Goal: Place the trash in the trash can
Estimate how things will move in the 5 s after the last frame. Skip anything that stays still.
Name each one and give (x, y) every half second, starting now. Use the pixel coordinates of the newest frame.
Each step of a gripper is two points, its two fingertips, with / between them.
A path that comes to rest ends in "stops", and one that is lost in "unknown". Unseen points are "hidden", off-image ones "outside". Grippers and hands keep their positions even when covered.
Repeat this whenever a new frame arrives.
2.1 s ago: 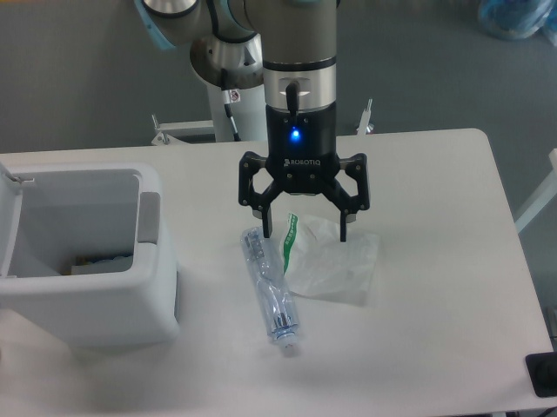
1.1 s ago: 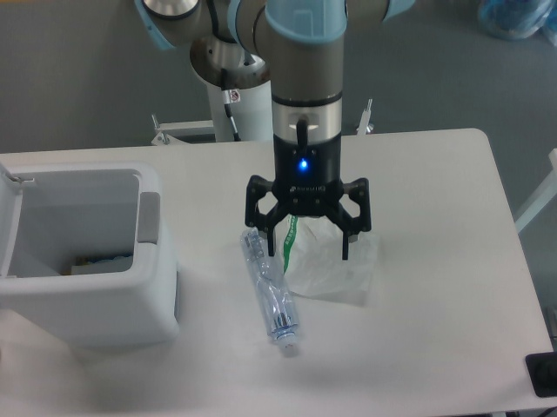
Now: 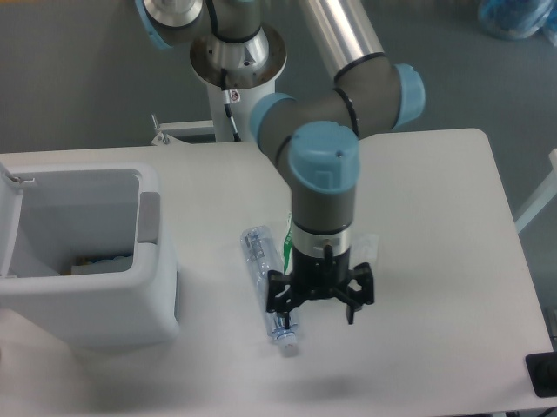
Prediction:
white plastic wrapper with green stripe: (330, 260) (330, 260) (330, 260) (330, 260) (330, 260) (330, 260) (332, 261) (342, 269) (388, 267) (374, 283) (290, 277)
gripper: (340, 322)/(283, 329) (371, 324)/(316, 308) (385, 318)/(342, 289) (396, 299)/(360, 268) (374, 300)/(341, 267) (367, 297)/(340, 269) (359, 286)/(359, 286) (372, 278)/(372, 278) (426, 227)/(426, 227) (417, 233)/(417, 233) (338, 209)/(338, 209)

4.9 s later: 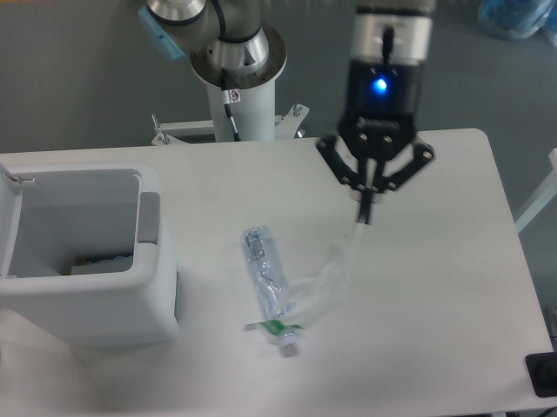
white plastic wrapper with green stripe: (320, 287) (184, 245) (131, 222) (77, 200) (77, 232) (78, 240) (91, 256) (101, 265) stops
gripper: (363, 221)/(363, 221) (233, 168)/(233, 168) (148, 139)/(148, 139) (121, 148)/(121, 148) (110, 187)/(110, 187) (95, 195)/(95, 195) (102, 200)/(93, 194) (125, 192)/(70, 159) (263, 230)/(198, 214) (324, 289)/(268, 286) (333, 320)/(282, 322)

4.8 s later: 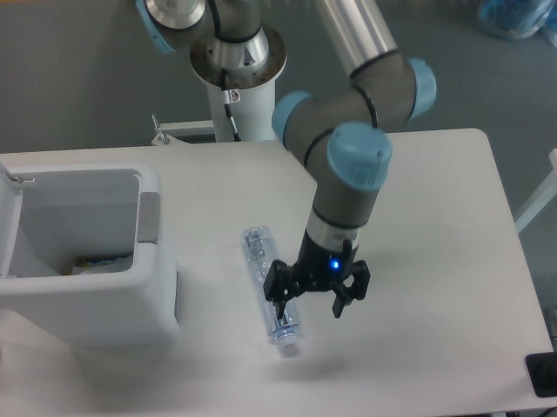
clear plastic bottle: (271, 288) (271, 288) (271, 288) (271, 288) (271, 288) (271, 288) (271, 288) (274, 287) (280, 285) (282, 275) (238, 252)
gripper: (337, 316)/(284, 317) (330, 326)/(280, 329) (328, 341)/(280, 346) (325, 341)/(277, 346) (322, 341)/(275, 347) (313, 342)/(272, 348) (307, 342)/(271, 347) (298, 343)/(277, 347) (299, 343)/(284, 345) (326, 338)/(309, 341) (362, 326)/(340, 331)

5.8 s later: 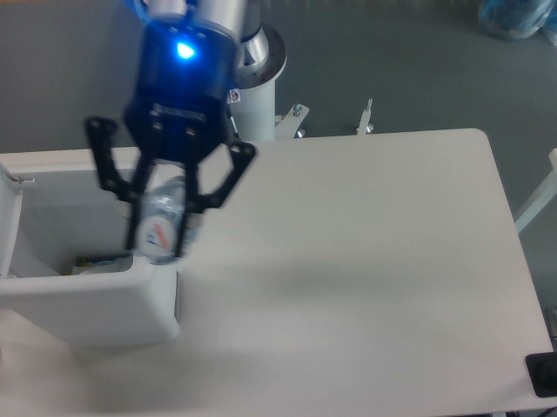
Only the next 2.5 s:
clear plastic bottle: (170, 217) (97, 216) (55, 224) (47, 225) (51, 232) (66, 251)
gripper: (165, 251)/(134, 246) (41, 249)/(10, 240) (6, 276)/outside (10, 280)/outside (18, 251)/outside (36, 255)/outside

